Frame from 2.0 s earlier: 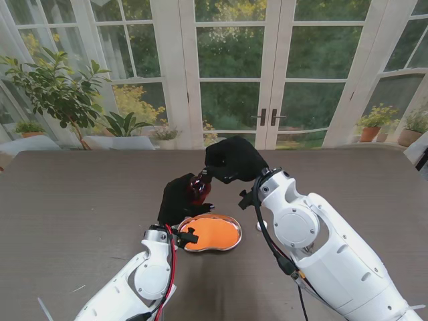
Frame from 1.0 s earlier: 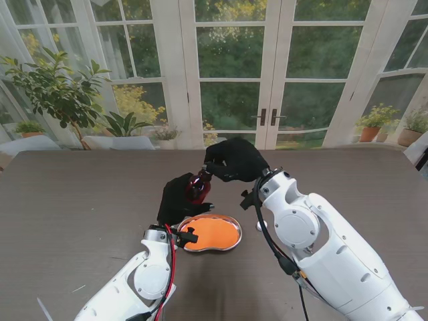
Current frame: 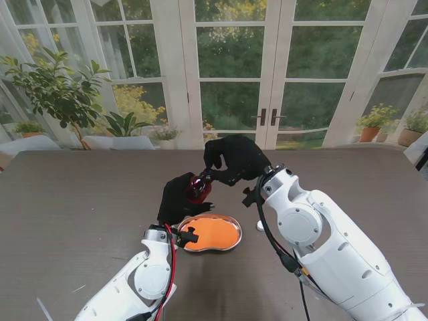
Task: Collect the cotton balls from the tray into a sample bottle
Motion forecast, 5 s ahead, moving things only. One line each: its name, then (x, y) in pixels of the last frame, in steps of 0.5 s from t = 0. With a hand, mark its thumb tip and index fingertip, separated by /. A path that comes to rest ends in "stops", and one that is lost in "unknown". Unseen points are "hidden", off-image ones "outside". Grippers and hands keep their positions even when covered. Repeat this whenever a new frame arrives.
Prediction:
right robot hand: (205, 176)/(209, 167) (211, 162)/(211, 157) (242, 187)/(242, 174) (256, 215)/(251, 200) (262, 227)/(254, 212) (265, 229)/(258, 214) (263, 231)/(257, 217) (264, 229)/(258, 218) stops

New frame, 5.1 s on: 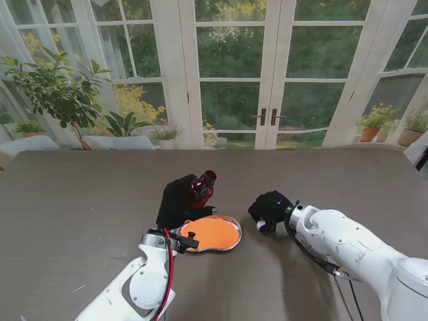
white bottle cap: (261, 225) (261, 226) (263, 226) (263, 225) (261, 226) (255, 229) stops
right robot hand: (261, 230)/(257, 221) (259, 231)/(257, 221) (263, 231)/(258, 222) (264, 231)/(259, 222) (261, 232)/(256, 223) (254, 234)/(250, 225) (251, 232)/(248, 224) (250, 230)/(247, 222) (250, 230)/(247, 223) (251, 230)/(247, 222) (255, 230)/(248, 217)

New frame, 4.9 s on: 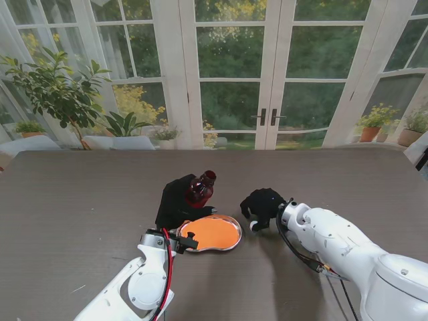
white bottle cap: (255, 226) (255, 226) (255, 226) (255, 226) (255, 225) (255, 226) (254, 227) (254, 227) (252, 214) (253, 185) (249, 156)
right robot hand: (253, 229)/(247, 217) (260, 230)/(253, 217) (258, 232)/(253, 220) (257, 233)/(252, 221) (257, 231)/(252, 221) (256, 231)/(252, 221) (254, 232)/(251, 222) (254, 232)/(251, 222) (251, 220)/(250, 209) (251, 191)/(254, 179) (246, 163)/(251, 150)

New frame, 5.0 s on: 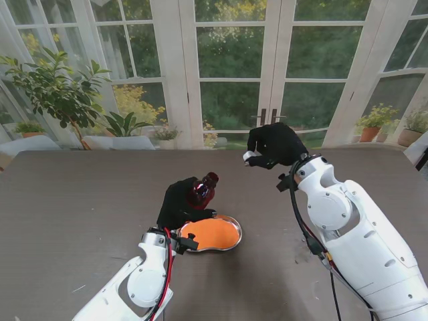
white bottle cap: (249, 156) (236, 159) (223, 171) (217, 178) (218, 176) (218, 177) (218, 177) (219, 177) (219, 177) (219, 180) (218, 182)
right robot hand: (246, 163)/(251, 150) (234, 167)/(237, 152) (222, 178)/(225, 163) (216, 186)/(218, 170) (216, 184)/(218, 168) (216, 185)/(218, 169) (216, 185)/(219, 169) (217, 185)/(220, 169) (218, 185)/(221, 170) (217, 187)/(220, 173) (216, 189)/(219, 174)

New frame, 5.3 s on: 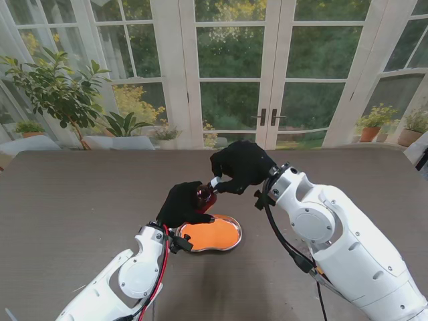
white bottle cap: (217, 183) (219, 185) (219, 187) (220, 188) (220, 190) (219, 192) (220, 193) (222, 194) (223, 193) stops
left robot hand: (213, 219)/(205, 186) (214, 221)/(207, 187) (215, 223)/(208, 188) (214, 223)/(208, 189) (212, 226)/(207, 191) (211, 228)/(207, 193) (212, 228)/(208, 193) (214, 228)/(209, 192) (215, 226)/(210, 191) stops
right robot hand: (215, 190)/(218, 175) (216, 192)/(219, 178) (217, 193)/(220, 179) (217, 195)/(221, 181) (217, 197)/(221, 183) (215, 198)/(221, 185) (213, 195)/(222, 186) (211, 192)/(222, 186) (209, 191)/(222, 184) (207, 185)/(221, 181) (207, 179)/(219, 178)

